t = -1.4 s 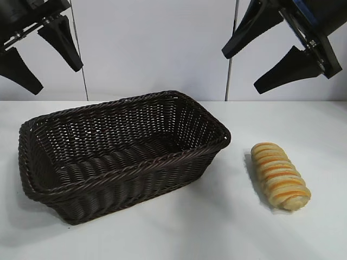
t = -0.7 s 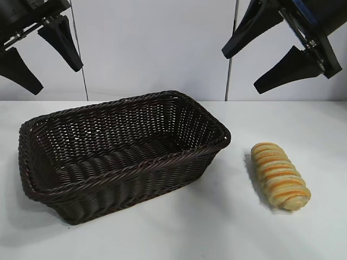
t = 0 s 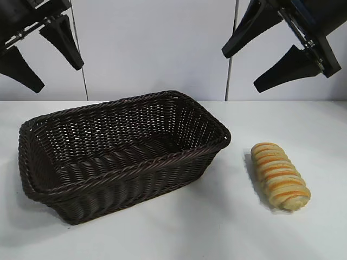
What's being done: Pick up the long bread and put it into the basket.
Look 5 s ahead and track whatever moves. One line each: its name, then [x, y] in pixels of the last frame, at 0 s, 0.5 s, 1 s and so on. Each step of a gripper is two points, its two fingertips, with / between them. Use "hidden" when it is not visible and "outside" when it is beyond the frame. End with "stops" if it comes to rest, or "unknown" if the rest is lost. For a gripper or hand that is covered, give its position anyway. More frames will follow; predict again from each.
dark wicker basket: [120, 156] [120, 156] [120, 156] [120, 156] [120, 156] [120, 156] [120, 161] [115, 115] [106, 112] [109, 134] [109, 144]
left gripper: [41, 90]/[80, 68] [27, 98]/[58, 80] [14, 106]/[35, 92] [1, 113]/[13, 104] [0, 134]/[36, 118] [12, 188]/[60, 167] [32, 185]/[52, 179] [30, 125]/[44, 121] [26, 121]/[40, 117] [34, 144]/[47, 140] [36, 154]/[49, 150]

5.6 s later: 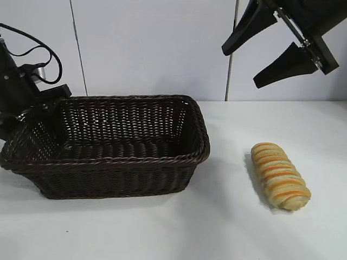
left gripper: [19, 153]/[62, 144] [8, 95]/[40, 83] [0, 51]/[23, 37] outside outside outside outside outside outside outside outside
right gripper: [224, 52]/[256, 84] [224, 52]/[256, 84] [224, 52]/[256, 84] [224, 52]/[256, 84] [227, 55]/[259, 87] [227, 55]/[259, 86] [227, 55]/[259, 86] [227, 55]/[259, 86] [256, 61]/[289, 84] [293, 69]/[327, 82] [303, 92]/[343, 100]

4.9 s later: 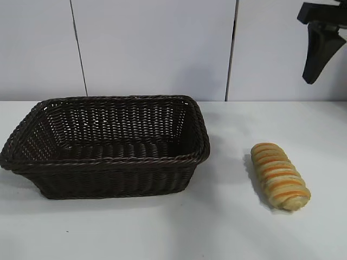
long striped bread: [280, 177] [280, 177] [280, 177] [282, 178] [287, 177] [283, 176] [288, 122] [270, 36] [170, 36] [130, 65] [125, 122]
right gripper: [309, 82]/[346, 90] [285, 125]/[328, 134] [264, 161]/[304, 170] [258, 172]/[299, 176] [264, 180]/[303, 179] [281, 179]/[296, 174] [285, 120]/[299, 116] [267, 34]/[283, 29] [169, 34]/[185, 29] [130, 67]/[143, 63] [125, 126]/[138, 120]

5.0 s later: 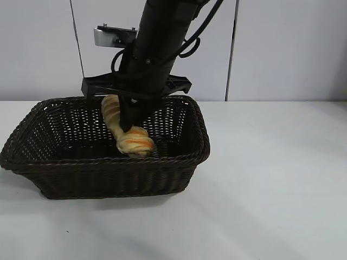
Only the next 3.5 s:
long striped bread: [125, 127] [122, 140] [121, 145] stops
right gripper: [125, 131]/[138, 125] [107, 114]/[144, 111] [97, 52]/[150, 57] outside outside outside outside outside

